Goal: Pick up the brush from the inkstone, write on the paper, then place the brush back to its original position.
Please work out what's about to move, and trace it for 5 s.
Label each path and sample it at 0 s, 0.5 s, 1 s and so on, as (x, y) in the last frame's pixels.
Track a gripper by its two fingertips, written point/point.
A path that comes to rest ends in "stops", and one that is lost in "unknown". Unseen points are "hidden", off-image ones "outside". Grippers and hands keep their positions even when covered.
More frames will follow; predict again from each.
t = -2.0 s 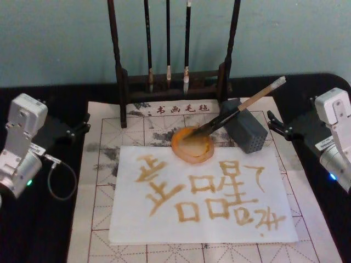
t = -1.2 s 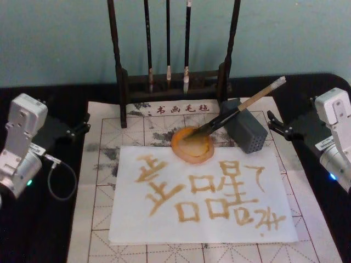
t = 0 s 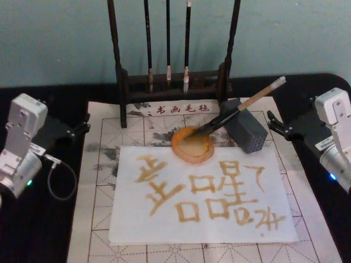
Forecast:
robot's right gripper: (270, 112)/(302, 94) (270, 112)/(302, 94) (267, 109)/(298, 95) (262, 107)/(288, 105) (260, 104)/(280, 113) (256, 96)/(273, 111) (249, 90)/(265, 106) (247, 83)/(264, 99) (246, 83)/(262, 99) (247, 83)/(263, 99) (248, 84)/(261, 97)

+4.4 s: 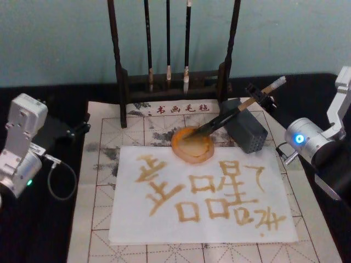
large wooden-handled calligraphy brush: (231, 113) (231, 113) (231, 113) (231, 112) (233, 105) (233, 100) (244, 105) (261, 115) (278, 126) (286, 138) (288, 143)
robot's right gripper: (247, 83)/(263, 99) (248, 84)/(261, 98) (252, 88)/(258, 94) (254, 90)/(257, 93) (254, 85)/(257, 88) (251, 72)/(255, 74) (248, 72)/(253, 72) (267, 83)/(273, 80) (289, 100)/(295, 97) (293, 118)/(299, 114) (291, 124)/(297, 119)

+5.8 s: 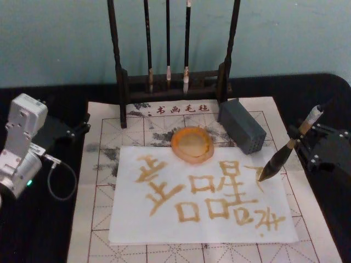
large wooden-handled calligraphy brush: (289, 146) (293, 148) (294, 139) (296, 131) (279, 113) (258, 101) (239, 100) (231, 105) (231, 110) (233, 111) (230, 112)
robot's right gripper: (292, 126)/(298, 122) (296, 128)/(302, 123) (300, 130)/(306, 125) (305, 112)/(311, 108) (294, 86)/(299, 84) (274, 71)/(278, 71) (258, 72)/(261, 74) (251, 79)/(253, 82) (253, 85)/(256, 88) (254, 87)/(257, 91) (252, 88)/(254, 92)

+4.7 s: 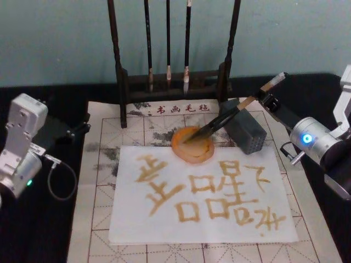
robot's right gripper: (253, 88)/(256, 92) (250, 89)/(253, 92) (249, 91)/(252, 94) (249, 91)/(252, 95) (246, 88)/(254, 97) (243, 84)/(257, 101) (245, 85)/(259, 101) (263, 100)/(279, 113) (260, 118)/(285, 114) (248, 140)/(276, 125) (246, 142)/(275, 127)

